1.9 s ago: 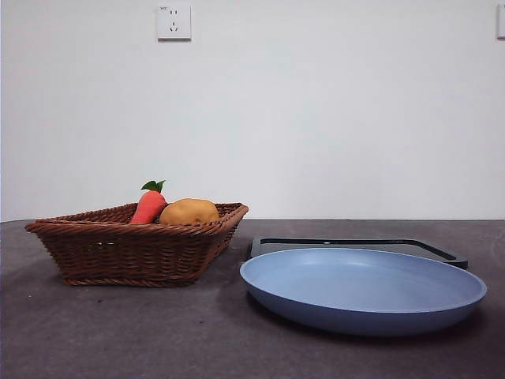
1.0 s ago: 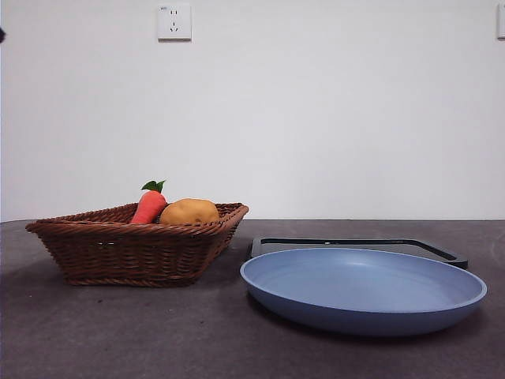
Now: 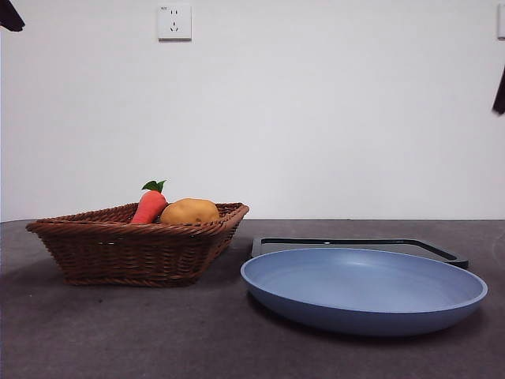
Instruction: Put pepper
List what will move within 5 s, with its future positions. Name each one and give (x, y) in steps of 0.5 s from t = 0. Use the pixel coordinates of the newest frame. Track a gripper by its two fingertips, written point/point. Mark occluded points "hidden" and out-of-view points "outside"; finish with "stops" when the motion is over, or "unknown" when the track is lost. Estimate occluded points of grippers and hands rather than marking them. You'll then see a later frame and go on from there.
blue plate: (363, 291) (363, 291) (363, 287) (373, 199) (380, 149) (382, 139) (381, 137) (378, 136) (332, 173) (312, 189) (312, 189)
green pepper: hidden hidden hidden hidden hidden hidden hidden (139, 205) (201, 118) (275, 152) (298, 175)
left gripper: (18, 31)/(24, 25) (18, 31)/(24, 25) (20, 34)/(27, 28) (65, 112)/(97, 97) (100, 199)/(134, 192) (116, 251)/(147, 249) (127, 261)/(145, 258) (134, 222)/(148, 224) (200, 120)/(213, 122) (273, 158)/(287, 160) (284, 165)/(303, 162)
right gripper: (496, 112)/(503, 130) (437, 234)/(490, 256) (438, 283)/(450, 287) (452, 184)/(462, 190) (463, 131)/(473, 138) (467, 121)/(477, 129) (465, 120)/(474, 128) (461, 119)/(471, 127) (412, 168)/(422, 173) (391, 185)/(401, 189) (392, 186)/(402, 189)

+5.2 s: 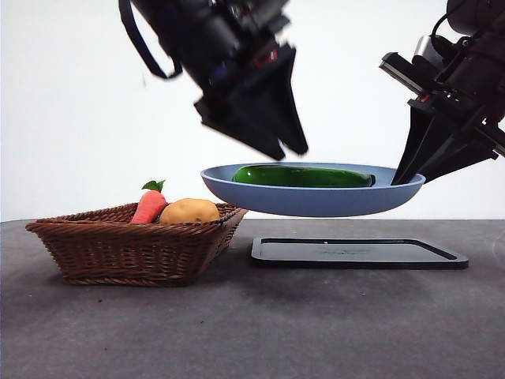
blue plate: (313, 189) (332, 180) (354, 195) (356, 237) stops
green pepper: (302, 178) (328, 172) (355, 192) (356, 234) stops
left gripper: (281, 158)/(304, 152) (275, 93)/(299, 81) (270, 67)/(294, 52) (270, 67)/(294, 52) (269, 68)/(294, 53) (269, 70)/(290, 55) (276, 66)/(282, 61) (276, 54)/(282, 49) outside outside outside
right gripper: (393, 186)/(403, 189) (405, 177)/(414, 181) (417, 193)/(424, 197) (413, 234)/(428, 241) (415, 184)/(445, 199) (433, 72)/(466, 89) (456, 41)/(463, 43) (486, 46)/(492, 47) outside outside outside

